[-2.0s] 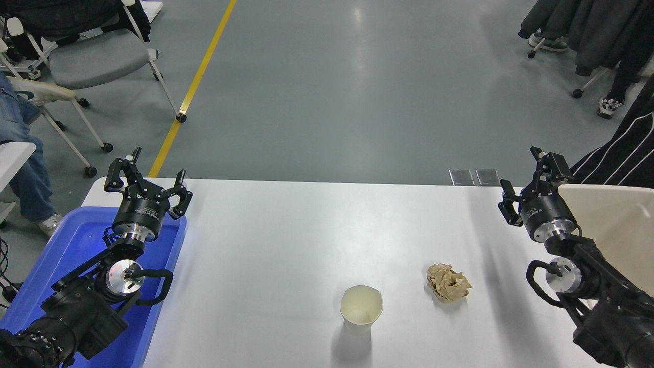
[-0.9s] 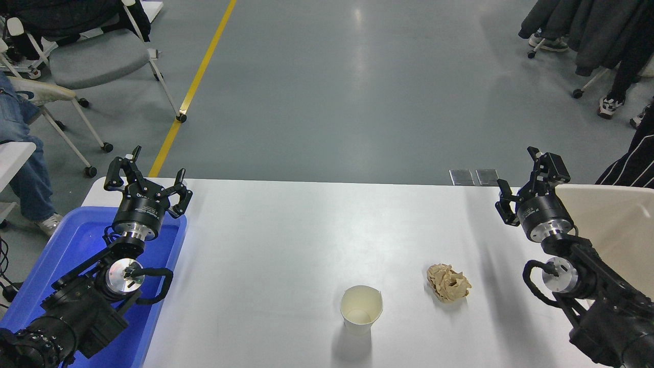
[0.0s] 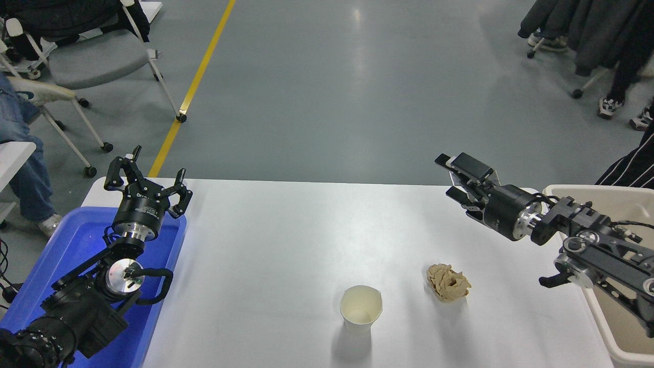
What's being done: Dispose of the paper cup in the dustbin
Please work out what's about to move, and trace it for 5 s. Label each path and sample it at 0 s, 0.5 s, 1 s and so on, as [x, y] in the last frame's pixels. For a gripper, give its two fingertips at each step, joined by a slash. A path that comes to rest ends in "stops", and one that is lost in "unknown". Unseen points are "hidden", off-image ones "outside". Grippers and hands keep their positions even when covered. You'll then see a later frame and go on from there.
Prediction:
white paper cup: [361, 308] [361, 308] [361, 308] [361, 308] [361, 308] [359, 308] [358, 302] [362, 253] [367, 196] [388, 165] [474, 138]
robot's right gripper: [449, 143]/[453, 175] [381, 206]/[409, 210] [338, 281]/[365, 256] [355, 304]/[377, 273] [356, 303]/[365, 288] [363, 304]/[363, 304] [362, 297]/[362, 297] [367, 247]/[367, 247] [374, 193]/[374, 193] [380, 167]/[380, 167] [472, 125]/[472, 125]

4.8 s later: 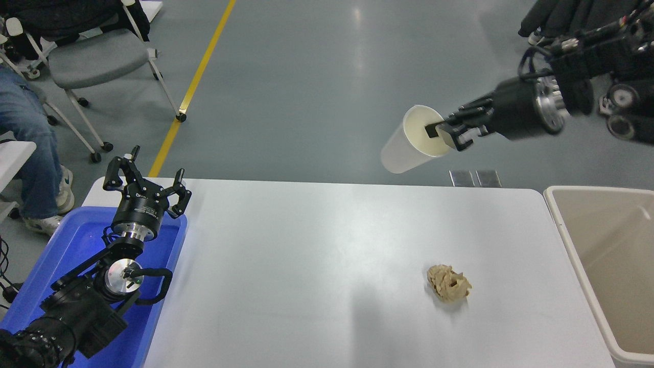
white paper cup: [415, 140] [556, 134] [625, 182] [648, 231] [644, 257] hidden hidden hidden hidden hidden hidden
robot's right gripper: [419, 136]/[419, 136] [555, 130]/[555, 130] [653, 182]/[653, 182] outside outside [649, 262]/outside outside outside [639, 218]/outside [626, 168]/[623, 205] [556, 120]/[526, 153]

